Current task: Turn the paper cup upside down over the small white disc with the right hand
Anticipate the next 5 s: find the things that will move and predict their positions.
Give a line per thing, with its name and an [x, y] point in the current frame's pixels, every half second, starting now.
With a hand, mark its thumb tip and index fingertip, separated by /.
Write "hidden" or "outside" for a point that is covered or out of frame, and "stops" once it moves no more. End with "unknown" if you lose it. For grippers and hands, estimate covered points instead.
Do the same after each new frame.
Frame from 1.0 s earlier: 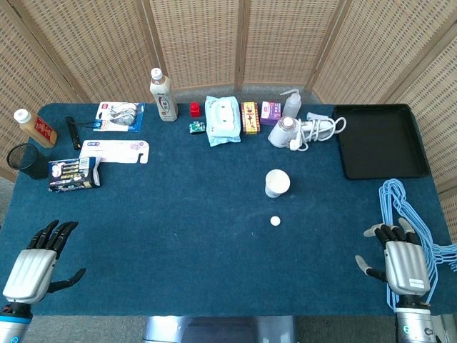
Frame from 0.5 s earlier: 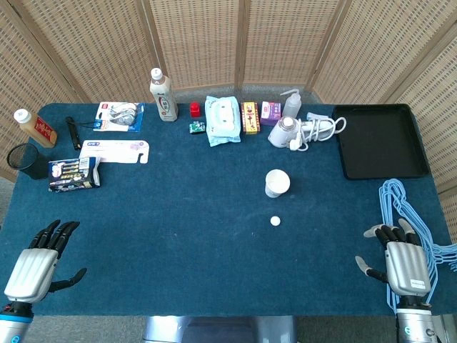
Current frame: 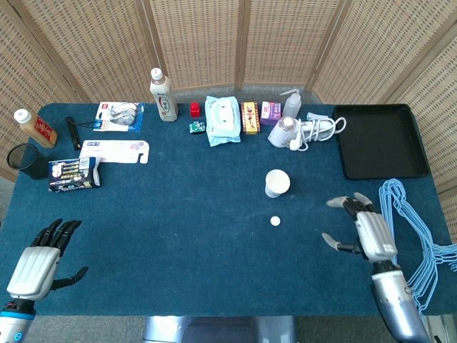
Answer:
white paper cup: [277, 184] [277, 184] [277, 184] [277, 184] [276, 185] [277, 186] [273, 188] [266, 195] [269, 199] [275, 199] [275, 199]
right robot hand: [323, 234]/[327, 204] [291, 212]/[292, 171] [272, 201]/[272, 164] [268, 198]/[268, 165] [271, 197]/[270, 166] [276, 197]/[275, 171] [272, 197]/[272, 174] [265, 202]/[270, 181] [269, 205]/[272, 182] [272, 209]/[271, 181] [265, 212]/[262, 186]

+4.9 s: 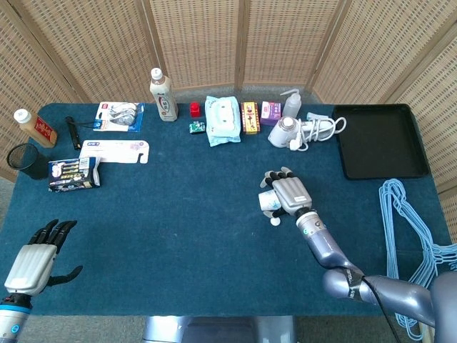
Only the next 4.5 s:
white paper cup: [275, 199] [275, 199] [276, 200] [271, 199] [264, 203] [261, 209] [269, 214] [274, 214] [280, 217] [283, 219]
right robot hand: [264, 212]/[261, 186] [268, 212]/[265, 188] [268, 211]/[266, 190] [264, 207]/[265, 188] [257, 208]/[260, 190] [254, 215]/[257, 196] [260, 219]/[264, 201] [268, 222]/[270, 199] [273, 223]/[272, 194] [280, 216]/[280, 189]

